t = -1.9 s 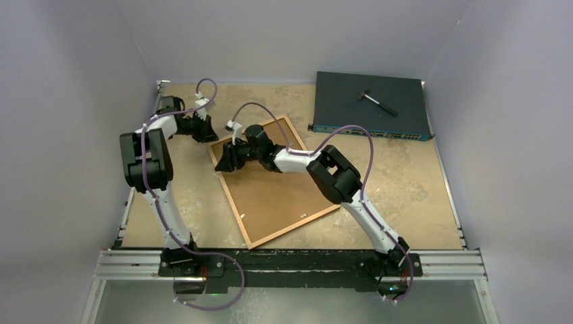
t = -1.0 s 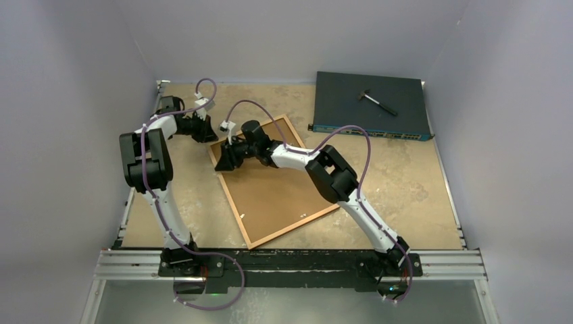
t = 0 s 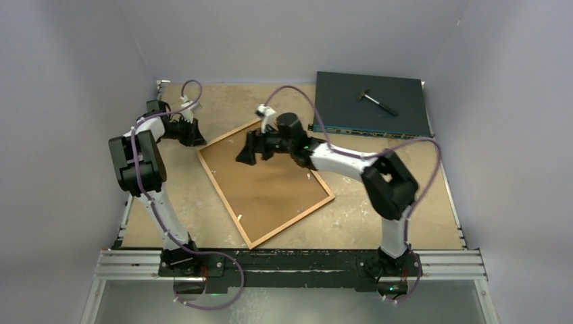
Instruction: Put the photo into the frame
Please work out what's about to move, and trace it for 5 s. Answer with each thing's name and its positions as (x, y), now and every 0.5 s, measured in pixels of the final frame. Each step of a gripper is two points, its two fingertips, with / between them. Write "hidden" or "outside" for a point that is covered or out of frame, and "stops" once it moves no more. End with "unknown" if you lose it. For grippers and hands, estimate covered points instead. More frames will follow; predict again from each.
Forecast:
wooden picture frame: (263, 176) (249, 180) (251, 185) (252, 186) (252, 184) (255, 183) stops
robot's left gripper: (205, 144)/(206, 144) (184, 165)/(184, 166) (177, 172)/(184, 175) (194, 162)/(199, 164) (194, 170)/(195, 170) (190, 184)/(191, 185) (192, 187)/(193, 188) (194, 184)/(196, 185) (195, 185)/(196, 185) (195, 181)/(197, 182) (198, 181)/(198, 181)
robot's right gripper: (236, 160)/(250, 152) (285, 202)/(302, 199) (284, 204)/(302, 202) (300, 197)/(319, 198) (297, 190)/(317, 192) (294, 168)/(314, 169) (269, 149)/(290, 146) (211, 195)/(226, 185) (197, 203)/(211, 193) stops

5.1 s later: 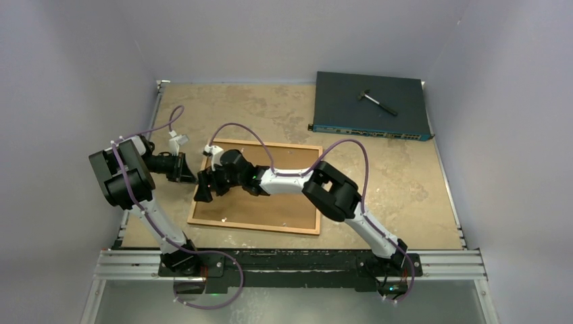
wooden picture frame: (259, 184) (259, 184) (259, 184) (259, 184) (259, 184) (259, 184) (259, 184) (257, 178) (250, 173) (247, 174) (244, 174)
robot's left gripper: (198, 181)/(199, 181) (198, 181)/(199, 181) (198, 181)/(199, 181) (198, 181)/(199, 181) (198, 181)/(199, 181) (191, 172)/(192, 172) (203, 160)/(205, 160) (196, 167)/(197, 167) (190, 201)/(192, 203) (175, 153)/(180, 157) (185, 150)/(190, 152)
robot's right gripper: (196, 198)/(209, 188) (196, 194)/(209, 185) (194, 192)/(207, 183) (193, 194)/(204, 185) (193, 194)/(203, 186) (254, 147)/(273, 144) (306, 175)/(327, 178) (291, 154)/(312, 156) (266, 131)/(286, 131) (277, 136)/(299, 134) (284, 197)/(302, 197)

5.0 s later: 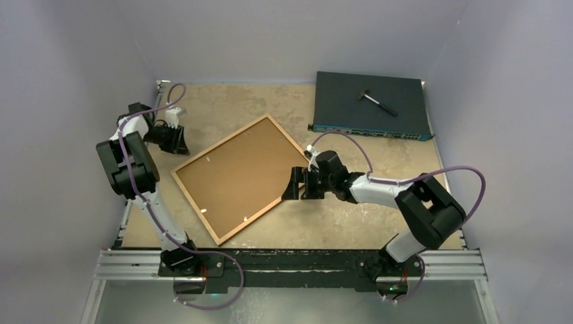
wooden picture frame: (244, 175) (246, 179) (249, 183) stops
robot's left gripper: (186, 152)/(190, 153) (192, 166)/(192, 166) (199, 186)/(200, 186) (187, 184)/(191, 186) (195, 193)/(197, 194) stops
robot's right gripper: (283, 197)/(300, 197) (274, 184)/(291, 184) (279, 174)/(299, 174) (246, 177)/(265, 169) (201, 210)/(215, 197) (197, 215)/(209, 202) (199, 207)/(212, 194) (200, 205)/(213, 193) (197, 199)/(210, 187) (207, 201)/(220, 188) (203, 210)/(215, 197)

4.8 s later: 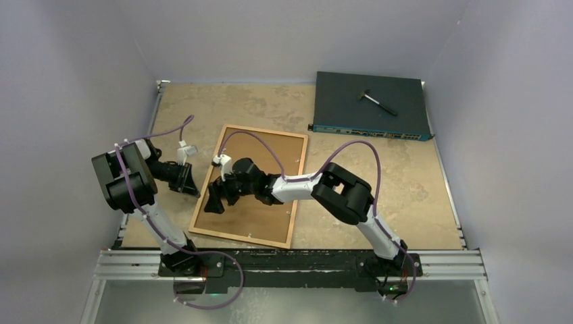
robot's left gripper: (199, 194)/(200, 194) (199, 194)/(200, 194) (199, 194)/(200, 194) (199, 194)/(200, 194) (199, 194)/(200, 194) (200, 194)/(200, 194) (200, 194)/(200, 194) (199, 193)/(200, 193) (200, 156)/(205, 158) (212, 155)/(214, 156) (216, 159)/(217, 160)
robot's right gripper: (205, 209)/(217, 196) (201, 209)/(213, 196) (200, 205)/(212, 193) (199, 204)/(211, 192) (197, 203)/(209, 191) (197, 203)/(208, 192) (202, 197)/(213, 187) (204, 194)/(214, 184) (233, 148)/(248, 142) (227, 160)/(241, 154) (221, 156)/(234, 151)

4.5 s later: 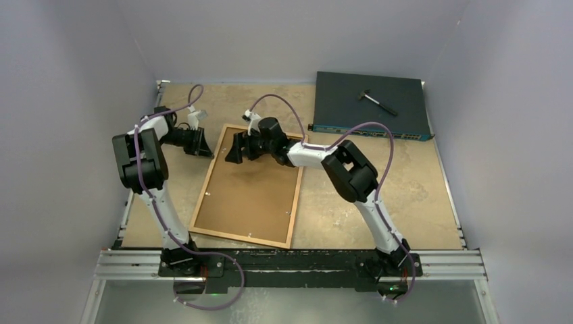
wooden picture frame: (252, 183) (257, 186) (261, 189) stops
robot's left gripper: (212, 155)/(214, 156) (216, 160)/(217, 160) (218, 168)/(218, 169) (218, 168)/(218, 169) (218, 169)/(218, 169) (218, 168)/(218, 169) (218, 169)/(218, 169) (217, 169)/(217, 169) stops
robot's right gripper: (227, 159)/(241, 153) (220, 156)/(234, 152) (215, 163)/(228, 158) (218, 166)/(231, 161) (215, 166)/(227, 161) (213, 165)/(225, 160) (213, 165)/(224, 161) (213, 167)/(222, 161) stops

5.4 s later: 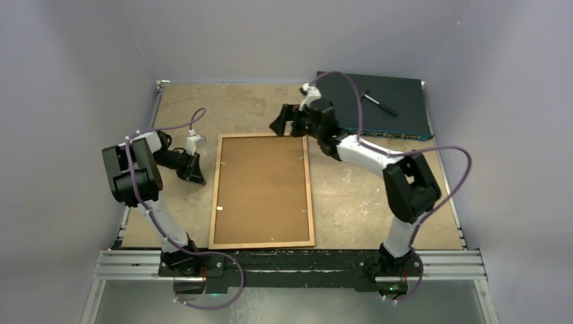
wooden picture frame: (262, 189) (260, 187) (254, 177) (253, 175) (253, 176) (254, 176) (256, 176) (270, 184) (276, 186) stops
robot's left gripper: (205, 182)/(206, 182) (206, 194)/(206, 194) (210, 199)/(210, 199) (216, 201)/(217, 205) (188, 137)/(192, 139) (196, 142)/(199, 143) (200, 152)/(201, 152) (209, 177)/(210, 177) (206, 167)/(209, 168) (213, 175)/(216, 176) (215, 176)/(216, 176)
robot's right gripper: (269, 128)/(289, 126) (289, 163)/(309, 163) (258, 133)/(277, 131) (251, 131)/(270, 129) (253, 135)/(273, 132) (289, 189)/(309, 188) (298, 203)/(317, 205) (298, 181)/(319, 181) (245, 174)/(264, 172) (228, 172)/(245, 172) (218, 174)/(234, 174)

